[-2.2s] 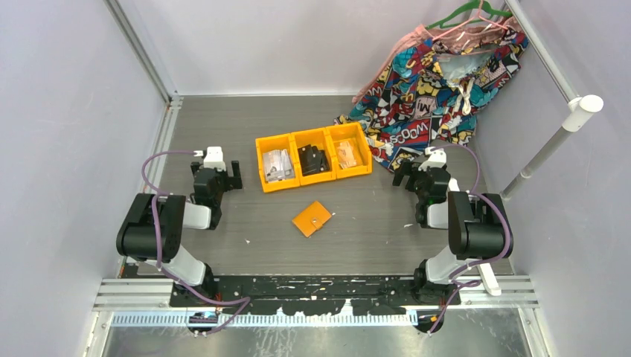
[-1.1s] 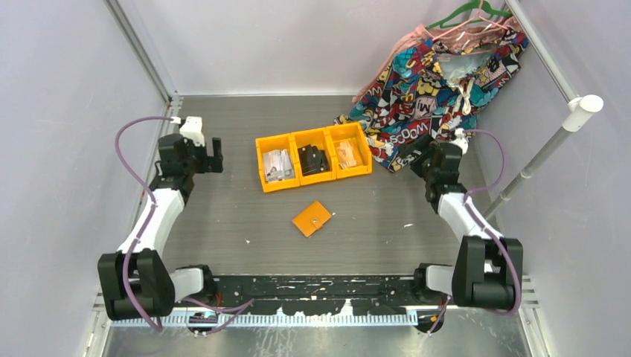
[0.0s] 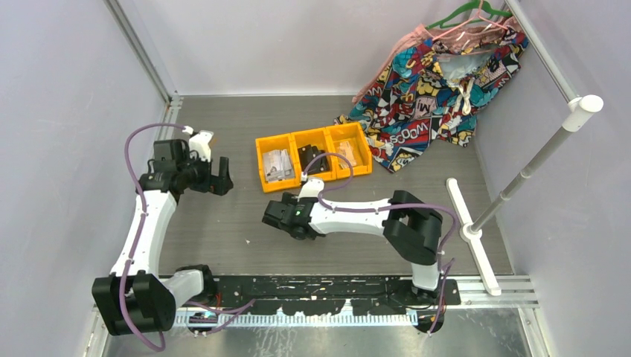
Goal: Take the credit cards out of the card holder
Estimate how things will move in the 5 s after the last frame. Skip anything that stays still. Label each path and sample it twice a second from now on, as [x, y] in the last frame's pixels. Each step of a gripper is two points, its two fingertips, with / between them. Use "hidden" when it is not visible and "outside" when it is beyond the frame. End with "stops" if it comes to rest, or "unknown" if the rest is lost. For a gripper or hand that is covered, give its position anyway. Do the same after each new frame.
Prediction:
orange card holder: hidden hidden hidden hidden hidden hidden [309, 215] [307, 214] [301, 208] [288, 195] [271, 176]
robot's left gripper: [205, 178]/[232, 184] [206, 178]/[233, 185] [207, 181]/[234, 187] [207, 178]/[233, 185] [210, 180]/[236, 187] [223, 188]/[245, 193] [228, 191]/[248, 194] [227, 190]/[248, 195] [229, 191]/[249, 196] [243, 191]/[259, 194] [255, 185]/[261, 180]
robot's right gripper: [292, 217]/[320, 223] [305, 219]/[332, 226] [310, 218]/[337, 223] [306, 212]/[333, 219] [305, 207]/[331, 213] [304, 216]/[321, 216] [302, 209]/[320, 210] [308, 213]/[321, 213] [313, 211]/[314, 211] [299, 198]/[299, 198] [283, 177]/[283, 177]

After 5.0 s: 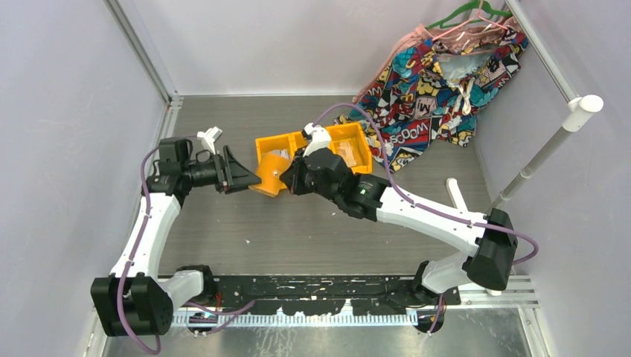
orange card holder: [270, 175] [263, 173] [257, 170] [255, 170] [255, 170] [255, 170] [254, 166] [260, 175] [262, 177] [271, 189] [276, 199]
robot's left gripper: [255, 185]/[261, 179] [257, 176]/[257, 175] [245, 173]/[247, 173] [246, 175]/[248, 174] [246, 175]/[247, 174] [245, 175]/[246, 174] [245, 172]/[246, 171] [251, 180]/[252, 180] [251, 181]/[252, 181] [250, 181]/[254, 183] [245, 182]/[258, 196]
robot's right gripper: [282, 177]/[282, 177] [275, 177]/[278, 176] [254, 164]/[278, 164] [256, 169]/[274, 168] [258, 166]/[262, 166] [271, 166]/[271, 166] [278, 171]/[303, 172] [270, 178]/[284, 177] [266, 195]/[270, 194] [273, 201]/[275, 201] [265, 203]/[266, 202]

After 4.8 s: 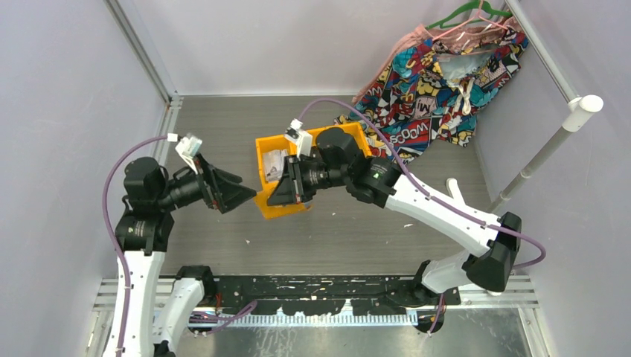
orange card holder: [279, 200] [269, 195] [257, 202] [243, 186] [227, 171] [222, 169] [217, 168] [231, 177] [253, 189] [261, 197] [266, 205]
robot's left gripper: [242, 178]/[256, 190] [247, 197]/[257, 214] [250, 204]/[253, 212] [248, 200]/[248, 200] [226, 174]/[227, 174] [221, 173]/[221, 172] [220, 174]/[221, 173] [216, 175]/[229, 165] [230, 180]/[244, 188] [244, 190]/[249, 202] [235, 198]/[244, 223]
robot's right gripper: [268, 203]/[269, 203] [271, 202]/[272, 201] [258, 209]/[260, 209] [247, 206]/[255, 202] [262, 198]/[290, 182] [231, 198]/[254, 175] [224, 184]/[233, 173] [239, 183]/[239, 183] [272, 173]/[272, 173] [265, 198]/[265, 198] [279, 197]/[279, 197]

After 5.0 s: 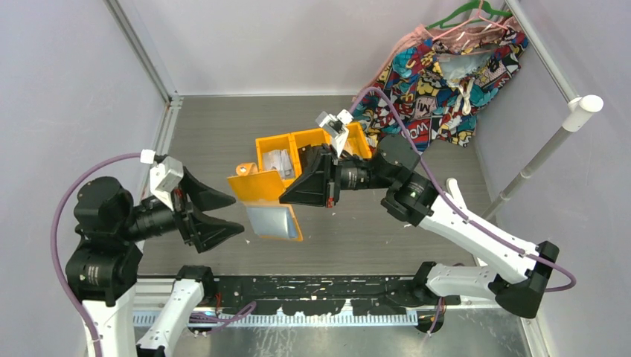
orange card holder: [266, 205] [259, 204] [260, 193] [261, 185] [260, 184] [260, 182] [259, 180] [254, 171] stops
robot's left gripper: [236, 199]/[244, 223] [247, 191]/[248, 195] [249, 181]/[249, 181] [250, 173]/[250, 173] [250, 173]/[250, 173] [250, 172]/[250, 171] [250, 171]/[250, 171] [248, 166]/[248, 166] [248, 169]/[248, 169] stops
robot's right gripper: [279, 197]/[279, 197] [272, 195]/[272, 194] [274, 204]/[274, 197] [288, 211]/[287, 205] [287, 206]/[289, 200] [288, 207]/[290, 201] [290, 203]/[291, 200] [281, 191]/[283, 189] [272, 181]/[278, 177] [266, 184]/[271, 179] [264, 186]/[266, 183]

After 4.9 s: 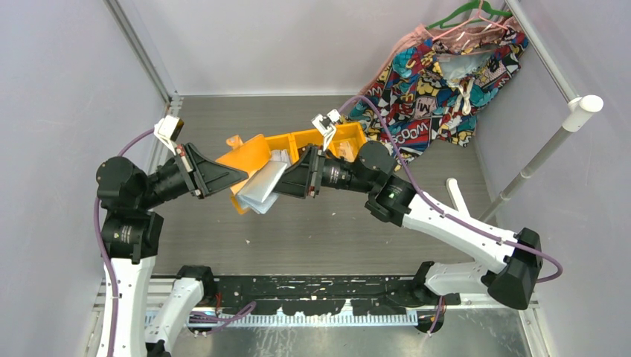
orange card holder: [252, 175] [256, 176] [234, 188] [223, 188] [224, 195] [227, 205] [234, 205] [240, 217] [253, 230] [254, 235] [250, 222]
robot's left gripper: [248, 172]/[248, 172] [243, 171]/[248, 174] [225, 179]/[243, 202] [215, 182]/[234, 200] [204, 173]/[220, 183] [219, 193]/[223, 197] [230, 200]/[232, 203] [238, 214]/[239, 216] [245, 226]/[245, 228] [244, 223]/[245, 244] [233, 217]/[239, 225]
robot's right gripper: [265, 187]/[267, 183] [263, 182]/[264, 182] [237, 193]/[240, 192] [231, 194]/[234, 192] [236, 201]/[239, 199] [243, 211]/[246, 209] [250, 215]/[262, 204] [256, 213]/[282, 186] [250, 243]/[255, 223] [252, 238]/[253, 235] [250, 216]/[251, 214]

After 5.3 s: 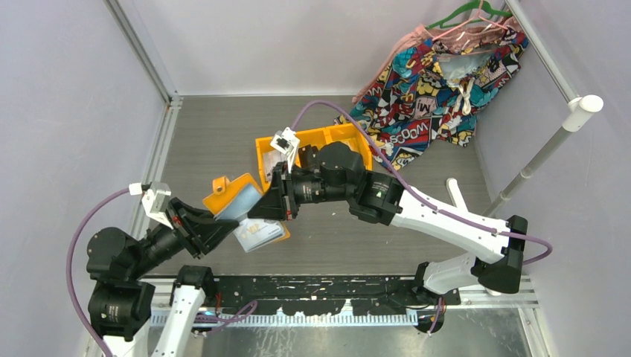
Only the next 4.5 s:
orange card holder: [246, 212] [248, 214] [253, 230] [245, 215] [245, 203] [246, 193] [250, 193] [236, 190] [221, 183] [226, 182]
robot's left gripper: [234, 213]/[238, 218] [244, 212]/[244, 212] [249, 226]/[249, 227] [247, 224]/[248, 234] [246, 218]/[246, 220] [245, 202]/[246, 203] [242, 214]/[243, 215] [221, 198]/[224, 199] [202, 189]/[205, 192] [212, 188]/[215, 191]
robot's right gripper: [248, 215]/[249, 213] [250, 218]/[253, 213] [246, 214]/[246, 213] [238, 199]/[239, 199] [248, 179]/[248, 179] [251, 189]/[263, 178] [256, 189]/[270, 180] [259, 188]/[276, 175] [255, 186]/[277, 172] [234, 202]/[257, 181]

